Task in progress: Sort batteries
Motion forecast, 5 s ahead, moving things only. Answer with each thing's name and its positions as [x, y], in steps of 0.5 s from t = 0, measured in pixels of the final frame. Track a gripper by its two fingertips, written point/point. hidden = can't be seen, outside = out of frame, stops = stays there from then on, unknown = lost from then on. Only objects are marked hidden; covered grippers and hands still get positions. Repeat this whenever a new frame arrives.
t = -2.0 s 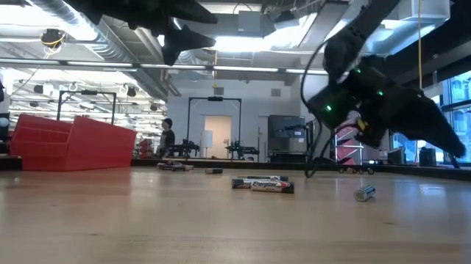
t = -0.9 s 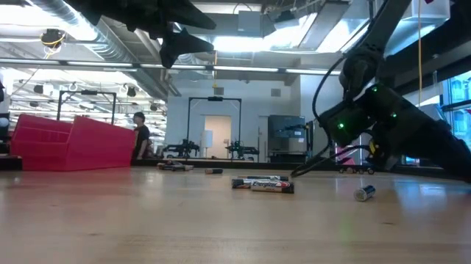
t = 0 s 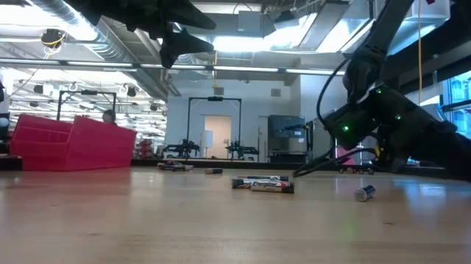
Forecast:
robot's left gripper: [213, 49]/[215, 30] [213, 49]/[215, 30] [213, 49]/[215, 30] [213, 49]/[215, 30] [213, 49]/[215, 30] [213, 49]/[216, 29] [212, 49]/[216, 26] [211, 50]/[215, 28] [172, 67]/[178, 49] outside outside
robot's right gripper: outside outside outside [450, 188]/[450, 188] [327, 148]/[327, 151] [244, 116]/[244, 125] [244, 182]/[247, 182] [251, 200]/[251, 200] [228, 105]/[228, 105] outside outside

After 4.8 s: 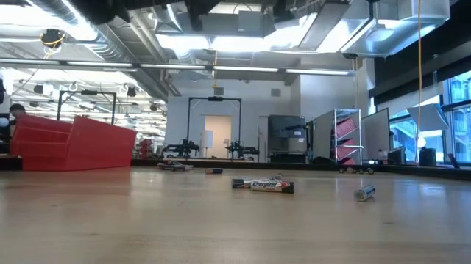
black and silver battery: [276, 178] [275, 178] [272, 177] [266, 177] [267, 177] [269, 177] [267, 177] [265, 177] stops
robot's left gripper: outside outside outside outside outside [238, 13]/outside [236, 26]/[240, 8] [235, 30]/[240, 13] stops

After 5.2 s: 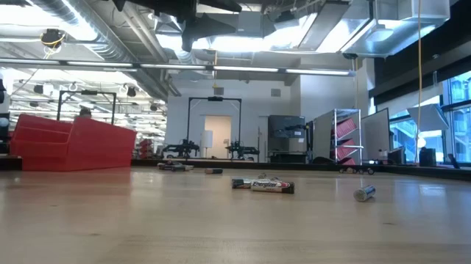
black and copper battery: [214, 171] [214, 171] [214, 171] [214, 171] [214, 171] [214, 171] [214, 171] [214, 171] [213, 171] [216, 148] [221, 120]
robot's left gripper: [235, 30]/[240, 12] [235, 30]/[240, 12] [230, 42]/[234, 28] [228, 46]/[232, 33] [226, 49]/[231, 35] [215, 67]/[222, 55] [196, 133]/[207, 127] [201, 158]/[215, 155] [208, 168]/[221, 168] [207, 177]/[209, 178] [214, 148]/[215, 148]
robot's right gripper: outside outside outside/[469, 23] [416, 72]/[414, 78] outside [293, 50]/[294, 51] [271, 45]/[272, 47] stops

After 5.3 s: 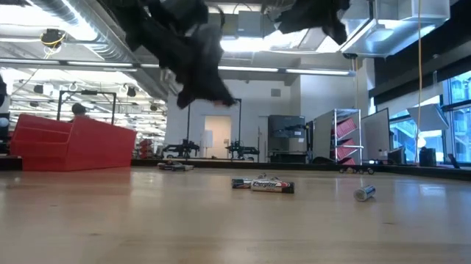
robot's left gripper: [231, 102]/[232, 101] outside outside outside outside outside [255, 3]/outside stops
robot's right gripper: [280, 29]/[281, 31] outside outside outside outside outside outside outside outside outside outside

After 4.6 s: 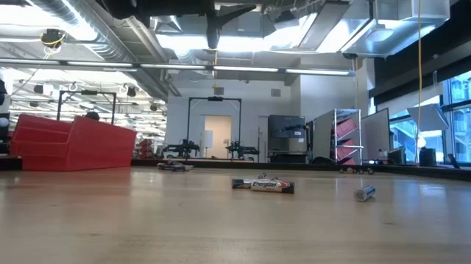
robot's left gripper: [255, 5]/outside [255, 6]/outside [255, 6]/outside [255, 6]/outside [255, 6]/outside outside outside outside outside outside outside
robot's right gripper: outside outside outside outside outside [369, 54]/[376, 57] [370, 136]/[384, 138] [367, 166]/[382, 166] [362, 168]/[377, 168] [362, 169]/[374, 169] [371, 169]/[373, 169]

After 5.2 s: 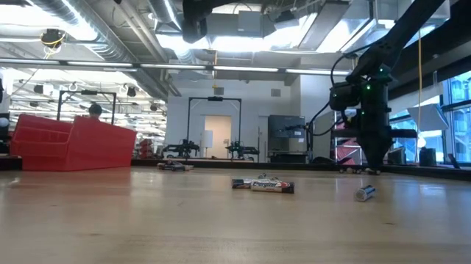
black and copper battery: [373, 172] [374, 173] [369, 173] [285, 69] hidden hidden hidden hidden hidden hidden hidden
red plastic bin: [74, 144] [74, 144] [74, 144] [74, 144] [74, 144] [74, 144] [74, 144] [74, 144] [76, 144] [85, 144] [85, 144]
robot's left gripper: outside [246, 4]/outside [241, 9]/outside [222, 10]/outside outside outside outside outside outside outside outside
robot's right gripper: [372, 170]/[374, 170] [371, 173]/[380, 173] [375, 182]/[377, 182] [279, 66]/[279, 69] outside outside outside outside/[237, 10] [237, 9]/[241, 28] [237, 13]/[241, 29] [238, 13]/[242, 30]

